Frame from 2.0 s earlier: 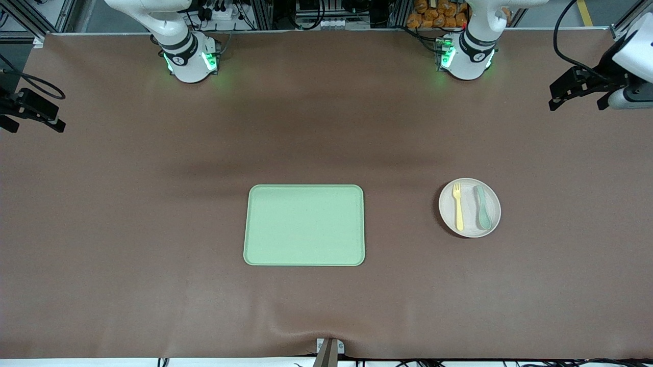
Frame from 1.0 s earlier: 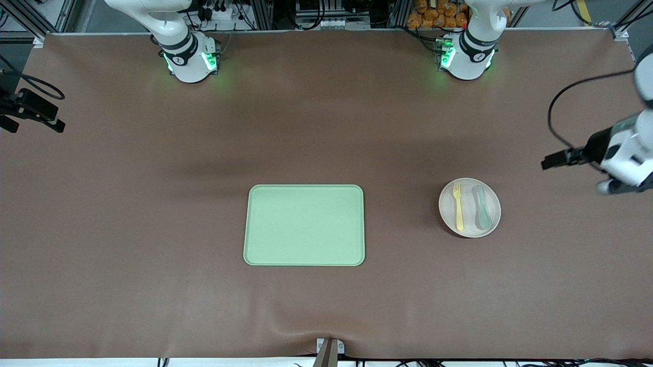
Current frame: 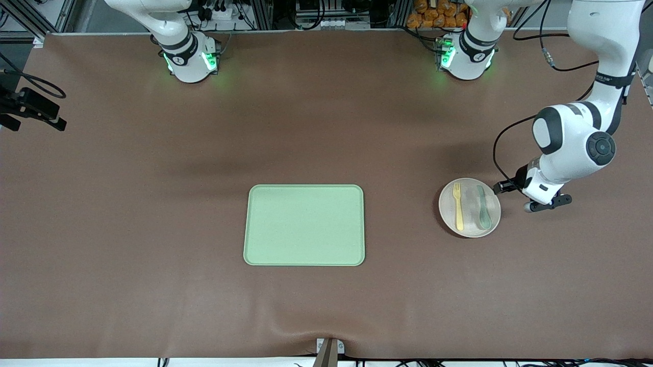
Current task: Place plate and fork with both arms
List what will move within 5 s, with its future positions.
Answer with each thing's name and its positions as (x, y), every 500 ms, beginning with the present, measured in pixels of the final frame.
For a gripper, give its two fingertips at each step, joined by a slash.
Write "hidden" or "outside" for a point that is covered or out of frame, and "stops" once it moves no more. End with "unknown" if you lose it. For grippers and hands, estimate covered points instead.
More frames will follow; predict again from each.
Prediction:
beige round plate: (469, 208) (463, 210) (456, 211) (419, 216) (361, 223) (324, 223) stops
yellow fork: (458, 206) (452, 208) (446, 209) (410, 214) (352, 220) (317, 220) stops
pale green spoon: (483, 208) (476, 210) (470, 211) (434, 217) (375, 225) (337, 226) stops
robot's left gripper: (495, 192)/(509, 189) (492, 199)/(502, 195) (490, 200)/(491, 200) (452, 214)/(453, 214) (392, 222)/(394, 222) (351, 218)/(352, 218) (345, 219)/(351, 218) (351, 227)/(376, 224) (445, 209)/(478, 202) (542, 169)/(573, 156) (564, 141)/(601, 132)
robot's right gripper: (20, 127)/(63, 127) (21, 126)/(64, 126) (21, 126)/(64, 126) (21, 126)/(64, 126) (21, 126)/(64, 126) (21, 126)/(63, 126) (21, 126)/(63, 126) (52, 150)/(90, 150) (77, 155)/(115, 151) (134, 165)/(170, 163) (205, 199)/(239, 198)

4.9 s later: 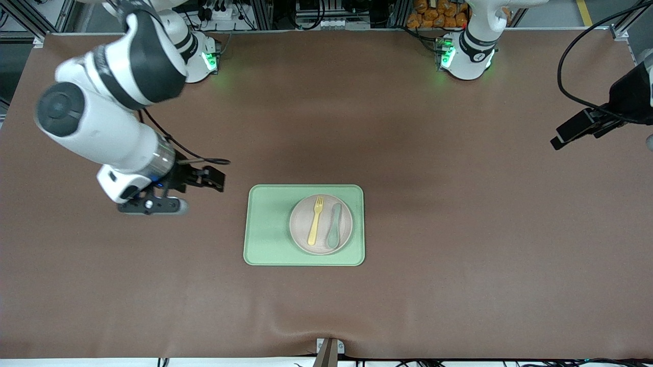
yellow fork: (315, 220) (315, 220) (315, 220) (315, 220) (315, 220) (315, 220) (315, 220) (314, 221) (301, 232) (283, 243) (273, 250)
robot's left gripper: (556, 145)/(593, 134) (572, 135)/(612, 129) (581, 130)/(625, 126) (580, 125)/(625, 120) (559, 117)/(604, 115) (557, 114)/(602, 111) (564, 113)/(608, 110) stops
robot's right gripper: (187, 190)/(222, 189) (246, 206)/(278, 209) (283, 216)/(309, 219) (298, 219)/(320, 222) (303, 220)/(319, 222) (308, 218)/(322, 220) (308, 219)/(319, 221) (311, 220)/(316, 221) (309, 226)/(313, 227) (280, 238)/(284, 239) (277, 233)/(278, 233)

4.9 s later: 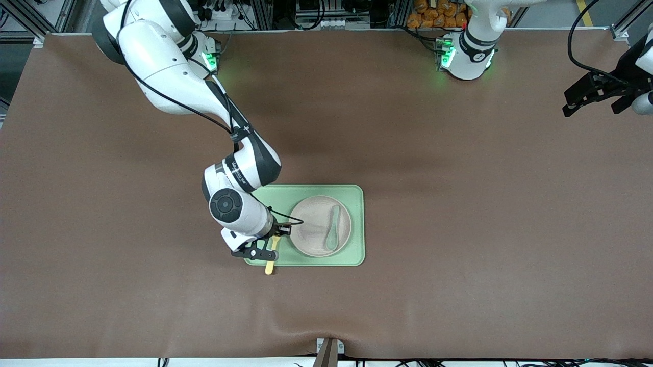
robot's right gripper: (277, 234)/(278, 234) (275, 232)/(276, 233) (245, 239)/(265, 242) (203, 226)/(233, 232) (159, 203)/(194, 207) (86, 170)/(128, 171) (82, 147)/(123, 148) (65, 144)/(106, 144) (52, 139)/(95, 139) (48, 128)/(91, 126) (39, 130)/(83, 129)

